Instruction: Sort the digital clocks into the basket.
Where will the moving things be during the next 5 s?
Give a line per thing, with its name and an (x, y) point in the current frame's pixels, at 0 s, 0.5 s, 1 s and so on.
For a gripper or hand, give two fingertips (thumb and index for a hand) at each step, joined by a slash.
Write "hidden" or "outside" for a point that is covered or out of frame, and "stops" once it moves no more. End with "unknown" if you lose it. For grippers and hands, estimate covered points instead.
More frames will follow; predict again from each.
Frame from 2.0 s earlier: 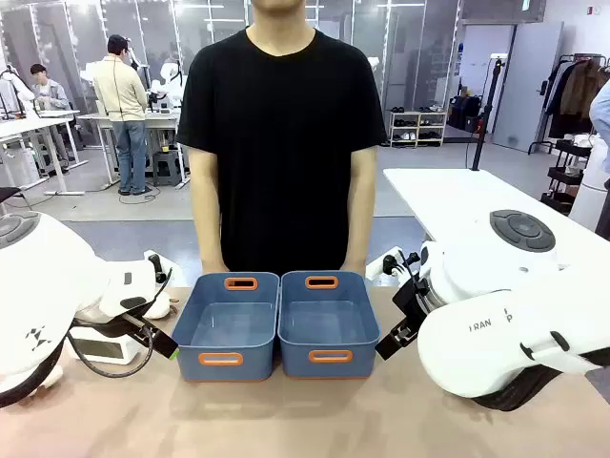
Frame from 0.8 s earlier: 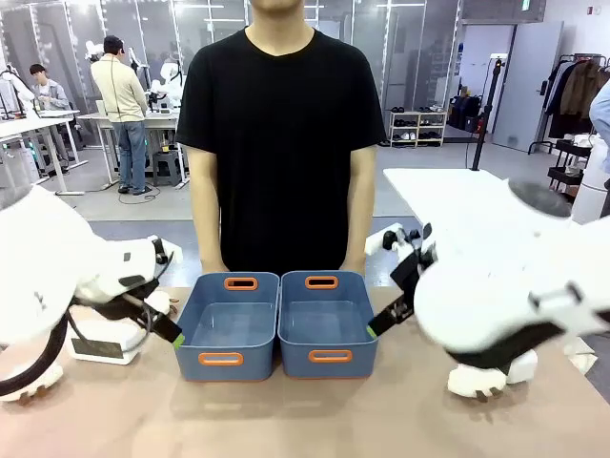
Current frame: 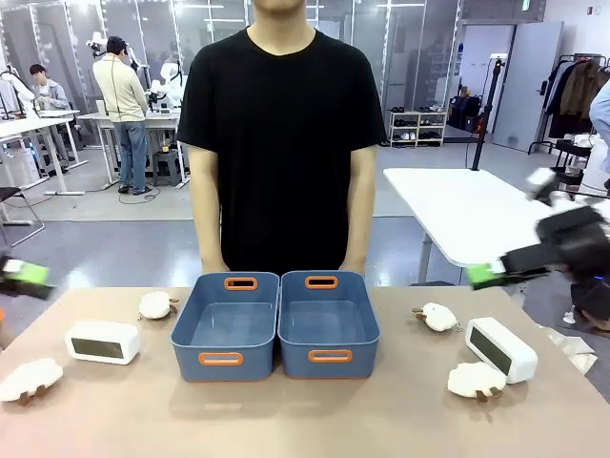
white plush sheep: (437, 317) (437, 317) (437, 317) (437, 317) (432, 316) (424, 316) (388, 289) (329, 234) (234, 318) (235, 325) (237, 324)
hand on the left: (228, 285)/(221, 300) (230, 285)/(223, 300) (233, 285)/(226, 299) (237, 284)/(231, 298) (246, 281)/(240, 295) (256, 278)/(250, 291) (271, 277)/(264, 291) (266, 276)/(259, 290) (241, 269)/(234, 281) (226, 267)/(220, 280) (222, 286)/(216, 299)
hand on the right: (339, 282)/(346, 299) (339, 282)/(346, 299) (340, 280)/(346, 296) (355, 271)/(357, 284) (384, 282)/(390, 294) (409, 307)/(428, 322) (378, 277)/(386, 298) (321, 217)/(317, 242) (229, 307)/(216, 326) (226, 315)/(213, 334) (292, 234)/(288, 240)
robot's left gripper: (29, 281)/(40, 295) outside outside outside outside outside outside outside outside outside outside
robot's right gripper: (480, 288)/(481, 277) outside outside outside stops

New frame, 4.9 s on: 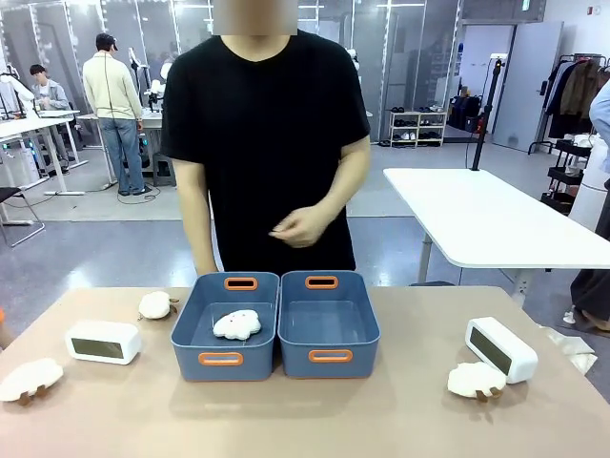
white plush sheep: (156, 305) (156, 305) (156, 305) (156, 305) (156, 305) (156, 305) (155, 307) (157, 305) (189, 280) (239, 313) (244, 331)
hand on the left: (219, 285)/(213, 299) (232, 288)/(226, 301) (256, 282)/(249, 295) (280, 276)/(273, 290) (260, 270)/(251, 279) (193, 277)/(173, 286) (176, 311)/(152, 323) (169, 311)/(154, 322) (203, 282)/(190, 297) (259, 313)/(247, 325) (264, 326)/(254, 336)
hand on the right: (275, 229)/(270, 235) (359, 252)/(362, 260) (371, 267)/(376, 277) (383, 281)/(390, 293) (380, 284)/(387, 297) (353, 278)/(361, 292) (331, 274)/(339, 290) (335, 274)/(341, 289) (346, 273)/(352, 288) (363, 275)/(368, 285) (376, 278)/(378, 286)
robot's left gripper: outside outside (51, 320)/(66, 282) (66, 325)/(80, 289) (71, 340)/(94, 303) (94, 349)/(114, 316) (100, 355)/(104, 349) (97, 355)/(103, 345) (93, 359)/(105, 341) stops

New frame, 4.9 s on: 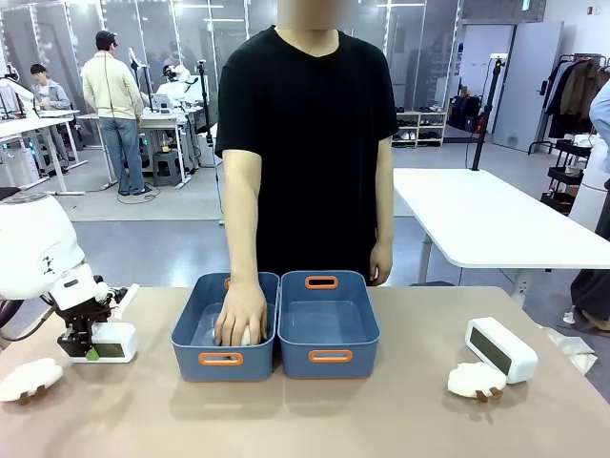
white digital clock: (101, 342) (91, 319) (164, 285) (253, 255) (305, 270) (326, 293) (325, 312) stops
hand on the left: (264, 337)/(254, 345) (264, 283)/(250, 297) (243, 269)/(232, 282) (234, 269)/(226, 281) (234, 281)/(227, 293) (232, 282)/(225, 295) (259, 278)/(251, 292) (283, 278)/(275, 291) (283, 278)/(275, 291) (247, 276)/(240, 290) (242, 278)/(236, 291)
hand on the right: (372, 278)/(374, 285) (391, 281)/(397, 288) (376, 279)/(381, 286) (364, 273)/(366, 282) (357, 273)/(363, 284) (355, 277)/(362, 289) (367, 281)/(373, 292) (379, 282)/(386, 293) (382, 282)/(389, 293) (356, 279)/(363, 291) (353, 278)/(360, 290)
robot's left gripper: (94, 359)/(105, 341) (85, 339)/(98, 322) (105, 307)/(118, 289) (246, 271)/(253, 255) (313, 287)/(317, 272) (323, 309)/(326, 292) (319, 311)/(321, 289) (316, 287)/(318, 265) (247, 259)/(244, 243) (139, 253)/(140, 243) outside

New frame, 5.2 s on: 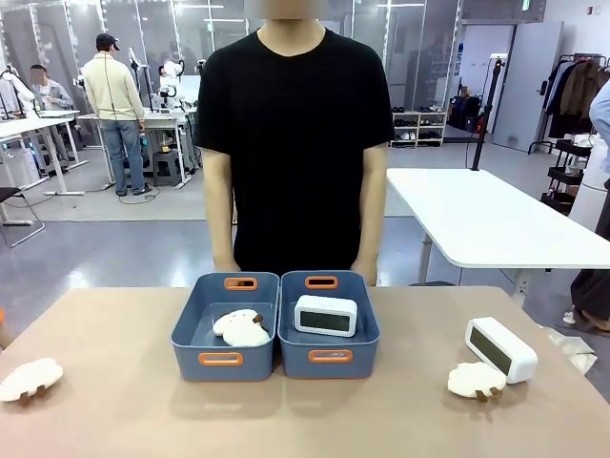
white plush sheep: (477, 381) (477, 381) (477, 381) (462, 378) (417, 323) (383, 241) (283, 244) (243, 302) (240, 310) stops
hand on the left: (240, 279)/(234, 292) (245, 279)/(239, 291) (249, 274)/(241, 287) (252, 264)/(245, 274) (258, 264)/(251, 276) (282, 274)/(274, 287) (267, 267)/(259, 279) (248, 265)/(241, 276) (250, 264)/(242, 277) (269, 275)/(262, 287) (255, 282)/(248, 296)
hand on the right: (352, 278)/(359, 290) (364, 271)/(366, 281) (419, 313)/(444, 326) (420, 369)/(454, 396) (400, 315)/(413, 339) (371, 236)/(375, 256) (270, 236)/(269, 259) (232, 294)/(217, 311) (237, 252)/(229, 262) (346, 249)/(351, 257) (372, 245)/(375, 255)
robot's right gripper: outside outside outside outside outside (580, 313)/(554, 317) (527, 329)/(497, 344) (530, 330)/(501, 346) (518, 327)/(488, 339) (497, 356)/(495, 358) (497, 353)/(489, 356)

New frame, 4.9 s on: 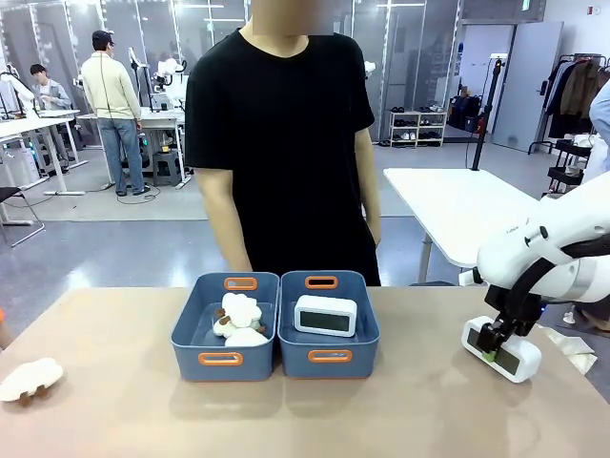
white digital clock: (501, 349) (479, 301) (385, 276) (348, 296) (330, 318) (330, 335) stops
white plush sheep: (30, 381) (30, 381) (30, 381) (30, 381) (30, 381) (29, 382) (71, 357) (120, 343) (168, 332) (215, 322) (211, 316)
hand on the left: (255, 282)/(249, 296) (253, 282)/(246, 296) (251, 275)/(243, 288) (167, 281)/(159, 292) (97, 309)/(65, 323) (81, 361)/(22, 377) (100, 355)/(73, 369) (145, 340)/(126, 357) (195, 326)/(173, 347) (245, 312)/(221, 337) (252, 278)/(231, 294)
hand on the right: (370, 239)/(374, 248) (379, 273)/(381, 282) (393, 269)/(397, 282) (378, 274)/(383, 286) (350, 270)/(356, 282) (331, 253)/(337, 268) (332, 253)/(338, 268) (343, 261)/(349, 274) (355, 271)/(362, 282) (367, 281)/(375, 289) (386, 283)/(393, 290)
robot's right gripper: (496, 356)/(495, 356) (479, 307)/(465, 314) (369, 278)/(362, 290) (315, 303)/(310, 320) (326, 320)/(323, 337) (331, 313)/(326, 342) (331, 311)/(327, 341) (331, 312)/(326, 341) (331, 310)/(326, 340) (388, 281)/(385, 298) (487, 305)/(494, 297)

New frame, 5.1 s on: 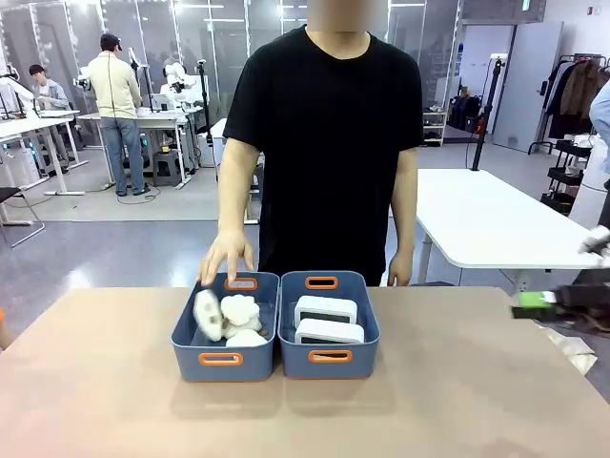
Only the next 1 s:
white plush sheep: (208, 315) (200, 325) (200, 325)
hand on the left: (252, 270)/(231, 284) (264, 272)/(254, 283) (233, 283)/(226, 297)
hand on the right: (390, 283)/(397, 290) (369, 282)/(376, 290) (358, 272)/(366, 283)
robot's right gripper: (508, 311)/(518, 300) (550, 330)/(560, 311) (549, 326)/(560, 308)

